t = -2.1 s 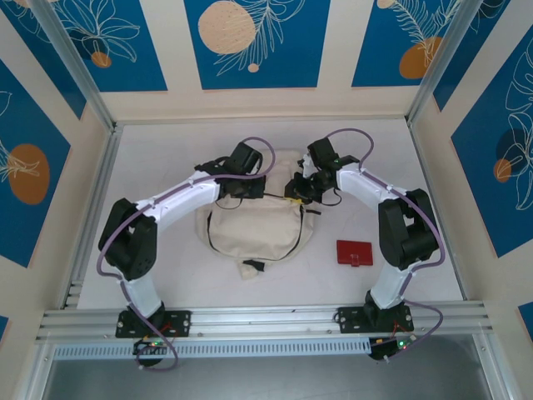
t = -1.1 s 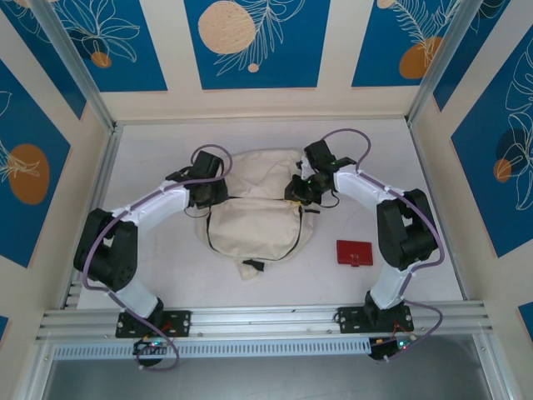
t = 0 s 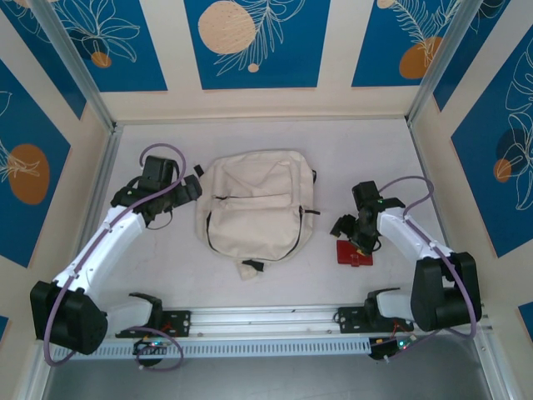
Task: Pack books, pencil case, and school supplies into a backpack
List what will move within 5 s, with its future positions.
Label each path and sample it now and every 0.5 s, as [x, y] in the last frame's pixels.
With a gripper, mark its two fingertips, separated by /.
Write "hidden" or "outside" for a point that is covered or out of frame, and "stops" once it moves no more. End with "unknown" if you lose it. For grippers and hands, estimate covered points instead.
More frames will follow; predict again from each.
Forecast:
small red notebook: [354, 253] [337, 238] [327, 233] [327, 234] [336, 238] [336, 238] [334, 235] [334, 231] [316, 215] [294, 197] [276, 190]
robot's left gripper: [148, 199]/[179, 188] [151, 199]/[182, 189] [155, 200]/[185, 190] [156, 200]/[187, 190] [158, 201]/[189, 191] [159, 201]/[189, 191] [159, 201]/[189, 191] [168, 202]/[197, 193] [204, 190]/[228, 181] [253, 191]/[270, 179] [269, 181]/[273, 178]
robot's right gripper: [344, 236]/[363, 249] [328, 228]/[345, 237] [325, 215]/[336, 221] [322, 236]/[322, 237] [332, 234]/[343, 240] [351, 237]/[363, 251] [350, 236]/[357, 245] [353, 234]/[354, 235] [347, 201]/[347, 202] [310, 186]/[311, 186] [298, 182]/[298, 182]

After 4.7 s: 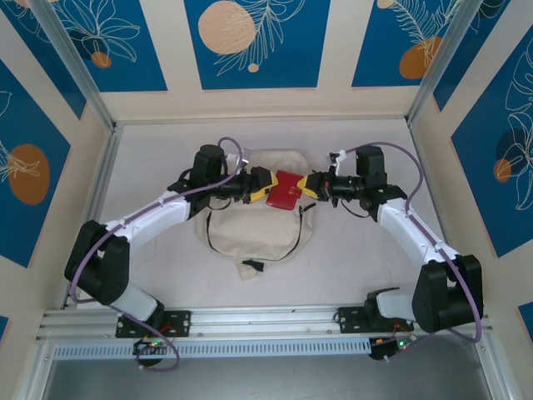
small red notebook: [285, 190] [269, 191] [233, 193] [211, 203] [216, 204] [231, 203] [251, 203] [258, 199] [254, 197] stops
robot's left gripper: [262, 185]/[273, 177] [269, 180]/[270, 179] [204, 182]/[206, 181] [190, 202]/[193, 201] [193, 202]/[196, 200] [220, 198]/[222, 196] [244, 205]/[247, 204] [243, 188]/[245, 186] [232, 192]/[243, 182] [220, 215]/[231, 205] [232, 208]/[237, 203]
robot's right gripper: [302, 183]/[303, 184] [297, 178]/[301, 185] [279, 179]/[293, 181] [258, 183]/[272, 178] [262, 178]/[263, 178] [258, 171]/[258, 171] [256, 169]/[257, 169] [259, 169]/[259, 169] stops

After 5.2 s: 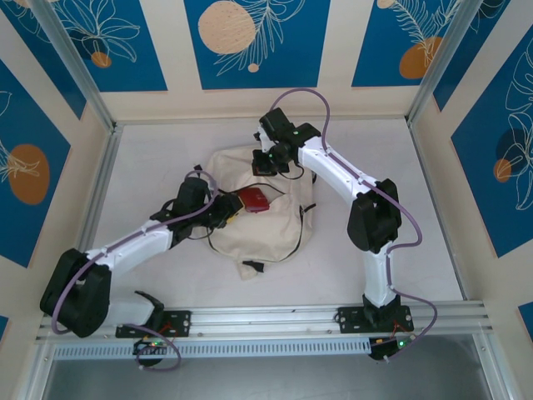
small red notebook: [253, 199] [253, 199] [259, 193] [261, 185] [262, 187] [263, 191] [262, 191] [261, 192] hidden hidden hidden
robot's left gripper: [228, 209]/[234, 202] [236, 208]/[241, 203] [243, 196]/[244, 195] [248, 187]/[251, 183] [237, 190]/[247, 182] [193, 197]/[207, 187] [166, 213]/[185, 196] [158, 222]/[180, 203] [157, 225]/[180, 206] [162, 225]/[183, 205] [164, 224]/[185, 204]
robot's right gripper: [261, 171]/[262, 171] [261, 171]/[262, 171] [261, 171]/[261, 171] [264, 170]/[264, 170] [266, 173]/[266, 173] [261, 184]/[269, 186] [247, 180]/[262, 177] [224, 189]/[235, 184] [230, 196]/[237, 191] [232, 194]/[239, 189] [235, 191]/[236, 190]

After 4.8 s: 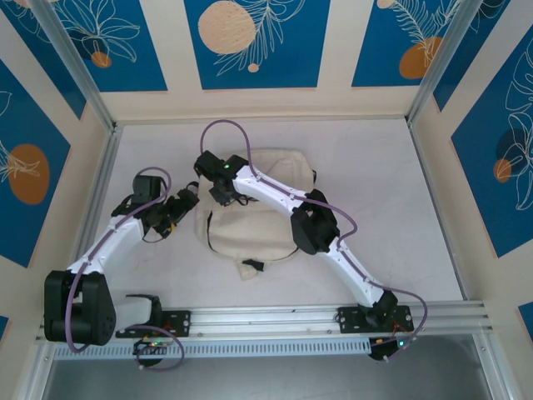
cream backpack: [257, 206] [257, 206] [257, 206] [257, 205] [257, 205] [257, 205] [257, 205] [257, 205] [257, 205] [266, 206] [269, 207]
robot's left gripper: [163, 225]/[184, 205] [171, 221]/[189, 204] [190, 213]/[204, 198] [208, 202]/[216, 192] [217, 195]/[217, 195] [217, 196]/[217, 196] [218, 196]/[218, 196] [217, 196]/[217, 196] [213, 195]/[213, 195] [205, 202]/[205, 201] [212, 202]/[220, 196]
robot's right gripper: [232, 193]/[238, 189] [235, 188]/[236, 188] [234, 181]/[235, 181] [233, 183]/[233, 183] [235, 183]/[236, 183] [232, 184]/[243, 182] [234, 184]/[245, 182] [239, 180]/[240, 180] [253, 180]/[253, 180] [277, 180]/[278, 180] [250, 184]/[250, 184]

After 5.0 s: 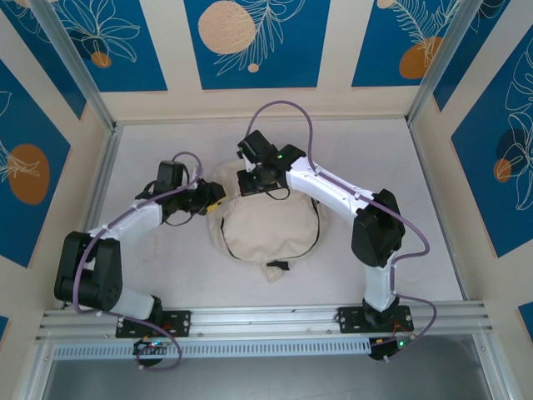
robot's left gripper: [212, 202]/[220, 195] [221, 211]/[227, 205] [223, 209]/[224, 209] [217, 210]/[217, 210] [216, 210]/[216, 210] [197, 202]/[216, 192] [129, 187]/[162, 176] [114, 207]/[147, 197] [133, 199]/[164, 194] [143, 198]/[173, 196] [144, 197]/[174, 195]
robot's right gripper: [250, 184]/[250, 184] [240, 187]/[241, 187] [231, 193]/[231, 193] [277, 180]/[277, 181] [309, 183]/[309, 184] [304, 171]/[323, 176] [364, 159]/[395, 175] [376, 195]/[405, 209] [359, 186]/[387, 194] [344, 187]/[370, 190] [343, 186]/[370, 189]

